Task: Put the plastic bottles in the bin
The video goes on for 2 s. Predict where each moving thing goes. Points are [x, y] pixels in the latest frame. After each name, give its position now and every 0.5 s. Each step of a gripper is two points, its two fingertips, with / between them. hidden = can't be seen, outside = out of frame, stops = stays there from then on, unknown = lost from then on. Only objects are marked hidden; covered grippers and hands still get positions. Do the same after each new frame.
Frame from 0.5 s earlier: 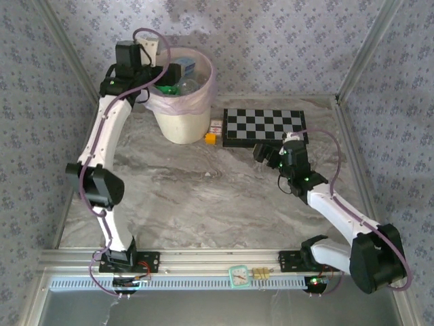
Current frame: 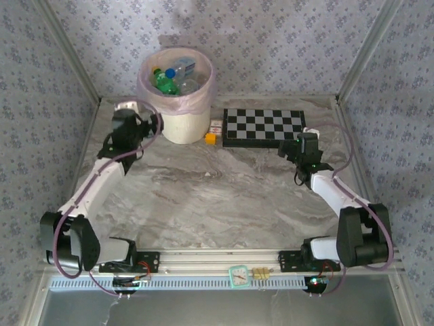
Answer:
robot's left gripper: [131, 121]/[156, 116] [121, 151]/[145, 147] [121, 145]/[145, 141] [118, 161]/[141, 158] [119, 160]/[142, 157]
robot's right gripper: [286, 145]/[310, 152] [296, 150]/[319, 155] [295, 157]/[319, 161] [295, 154]/[318, 157] [295, 154]/[319, 157]

